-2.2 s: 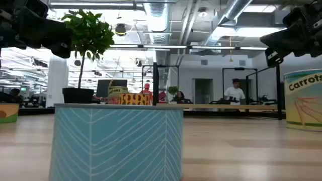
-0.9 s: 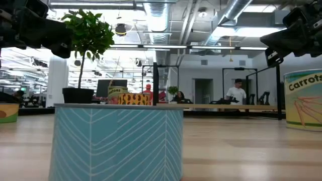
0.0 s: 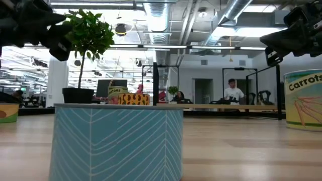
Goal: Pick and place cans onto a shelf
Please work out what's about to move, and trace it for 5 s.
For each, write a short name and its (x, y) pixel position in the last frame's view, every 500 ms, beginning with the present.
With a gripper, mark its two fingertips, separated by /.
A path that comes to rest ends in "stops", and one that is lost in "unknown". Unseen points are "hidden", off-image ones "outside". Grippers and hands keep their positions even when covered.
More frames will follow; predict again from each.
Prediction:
tomatoes can: (118, 102) (118, 102) (118, 102) (118, 102) (118, 102) (118, 102) (118, 102) (118, 102) (115, 102) (110, 101) (109, 101)
robot's left gripper: (71, 24)/(65, 18) (87, 36)/(87, 30) (90, 36)/(90, 30) (122, 23)/(124, 20) (118, 71)/(123, 71) (121, 73)/(125, 73) (126, 89)/(127, 89) (123, 90)/(123, 90) (124, 96)/(124, 96) (124, 75)/(124, 75) (61, 71)/(61, 71)
robot's right gripper: (263, 39)/(261, 41) (260, 9)/(258, 12) (257, 9)/(256, 12) (256, 12)/(254, 14) (256, 11)/(255, 14) (255, 14)/(254, 16) (256, 12)/(255, 14) (259, 7)/(257, 10) (260, 5)/(259, 7) (264, 1)/(262, 4) (264, 1)/(262, 4)

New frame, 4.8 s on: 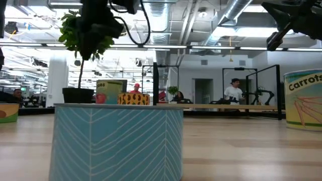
tomatoes can: (109, 101) (109, 101) (126, 101) (142, 101) (160, 101) (191, 101) (197, 101) (197, 101) (197, 101) (197, 101) (196, 96)
robot's left gripper: (85, 61)/(85, 61) (64, 94)/(64, 94) (90, 101)/(90, 101) (138, 83)/(138, 83) (131, 90)/(131, 90) (168, 70)/(168, 70) (117, 60)/(117, 60) (118, 70)/(118, 70) (137, 62)/(137, 62) (129, 64)/(129, 64) (112, 63)/(112, 63)
robot's right gripper: (264, 1)/(262, 4) (264, 0)/(262, 3) (264, 1)/(262, 4) (264, 1)/(262, 4) (264, 1)/(262, 4) (264, 1)/(262, 4) outside (219, 19)/(218, 20) (199, 32)/(199, 34) (195, 60)/(193, 62) (199, 79)/(195, 82)

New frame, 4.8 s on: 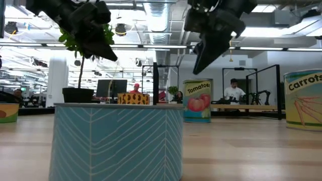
tomatoes can: (197, 101) (195, 89) (193, 76) (190, 74) (185, 85) (183, 89) (184, 90) (183, 90) (182, 90) (180, 90) (178, 90)
robot's right gripper: (198, 72)/(194, 75) (202, 83)/(199, 84) (203, 82)/(203, 82) (189, 51)/(189, 51) (183, 76)/(183, 76) (180, 73)/(180, 73) (190, 67)/(191, 67) (193, 79)/(194, 79) (183, 74)/(183, 74) (196, 69)/(197, 69) (184, 86)/(184, 86)

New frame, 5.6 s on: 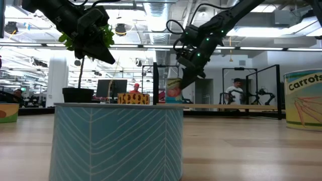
carrots can: (307, 100) (307, 100) (307, 100) (307, 100) (307, 100) (307, 100) (306, 100) (283, 94) (223, 70) (189, 72) (176, 85)
robot's right gripper: (179, 89)/(180, 89) (176, 85)/(176, 85) (202, 57)/(202, 58) (274, 49)/(273, 51) (303, 61)/(295, 68) (297, 75)/(290, 80) (298, 81)/(292, 86) (280, 77)/(280, 78) (221, 42)/(221, 43) (189, 61)/(189, 61) (179, 74)/(179, 74)

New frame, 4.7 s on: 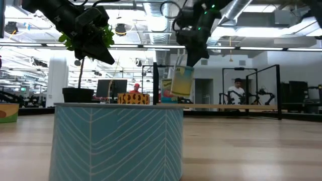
carrots can: (182, 81) (173, 87) (173, 88) (174, 88) (174, 88) (174, 88) (173, 89) (171, 89) stops
short orange and green can: (4, 113) (4, 113) (4, 113) (4, 113) (4, 113) (4, 113) (4, 113) (4, 113) (4, 113) (4, 113) (11, 113)
robot's left gripper: (114, 63)/(114, 63) (114, 63)/(114, 63) (114, 63)/(114, 63) (114, 63)/(114, 63) (114, 63)/(114, 63) (114, 63)/(114, 63) (114, 63)/(114, 63) (114, 63)/(114, 63) (107, 67)/(107, 67) outside outside
robot's right gripper: (186, 69)/(186, 69) (178, 74)/(178, 74) (178, 74)/(179, 75) (175, 73)/(176, 75) (190, 75)/(191, 76) (185, 82)/(186, 83) (187, 83)/(188, 84) (181, 82)/(182, 82) (207, 74)/(208, 76) (219, 61)/(219, 62) (227, 41)/(228, 42)

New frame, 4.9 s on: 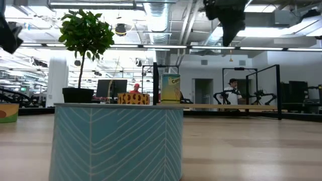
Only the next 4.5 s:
short orange and green can: (4, 113) (40, 113) (202, 113) (212, 114) stops
orange can with dark spots: (134, 102) (134, 102) (134, 102) (134, 102) (155, 103) stops
peaches can: hidden hidden hidden hidden hidden hidden hidden hidden (140, 95) (157, 96)
robot's left gripper: outside (1, 124)/(1, 124) (87, 95)/(87, 95) (107, 100)/(107, 100) (140, 104)/(140, 104) outside outside outside outside (85, 71)/(85, 71)
robot's right gripper: (225, 45)/(226, 47) (233, 24)/(234, 26) (239, 23)/(240, 25) (244, 23)/(245, 26) (250, 16)/(251, 18) (252, 16)/(252, 19) (258, 26)/(258, 28) (253, 23)/(253, 26) (253, 23)/(254, 25) (269, 24)/(268, 26)

